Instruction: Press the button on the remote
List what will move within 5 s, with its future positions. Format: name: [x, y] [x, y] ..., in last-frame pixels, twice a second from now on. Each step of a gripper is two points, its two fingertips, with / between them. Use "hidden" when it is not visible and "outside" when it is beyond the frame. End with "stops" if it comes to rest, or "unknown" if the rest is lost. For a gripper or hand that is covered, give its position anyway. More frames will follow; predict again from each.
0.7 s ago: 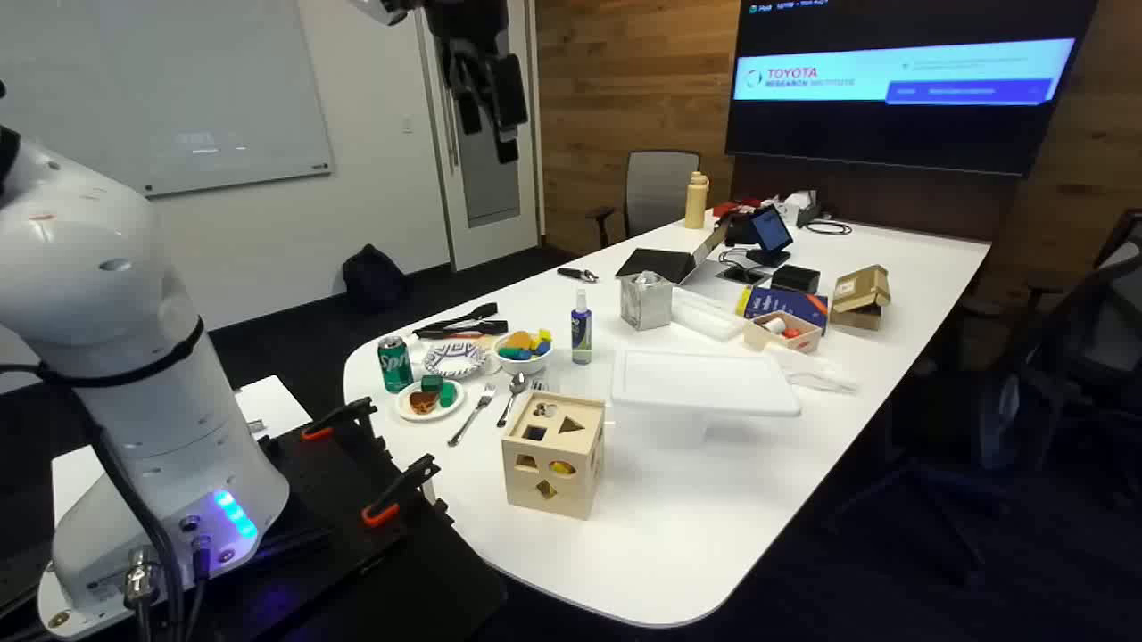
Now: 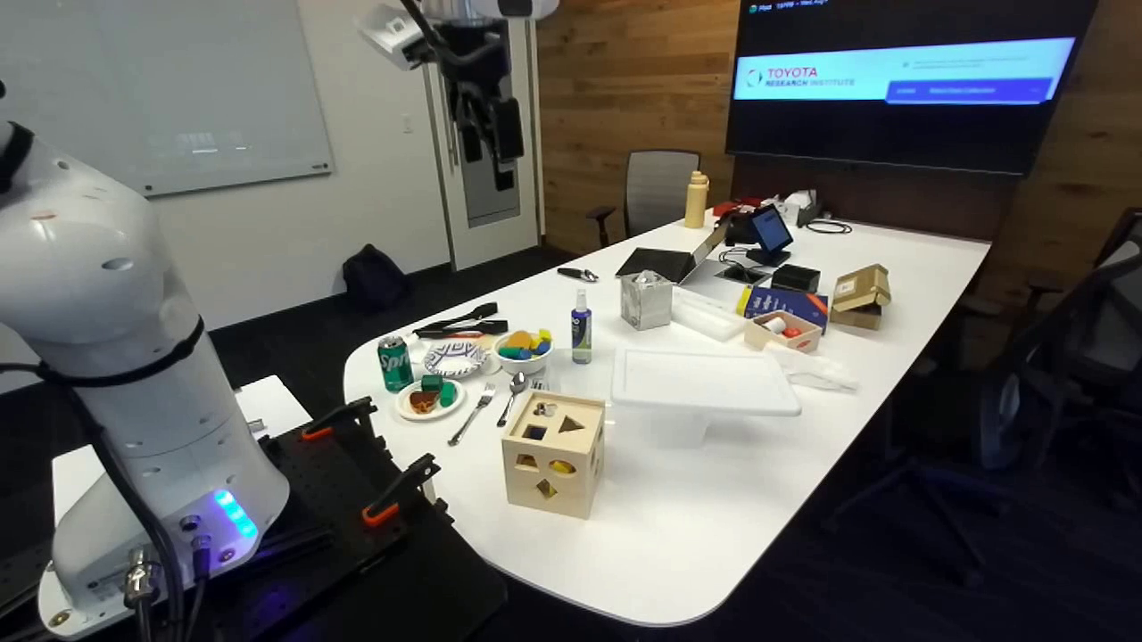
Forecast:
gripper: [507, 189]/[477, 163] [486, 265]/[468, 242] [490, 328]/[483, 305] [499, 357]/[497, 349] [508, 376]/[508, 376] [531, 389]/[531, 389] [539, 398]/[539, 398] [540, 405]/[540, 404] [539, 404]/[539, 404] [539, 403]/[539, 402] [534, 397]/[534, 396]

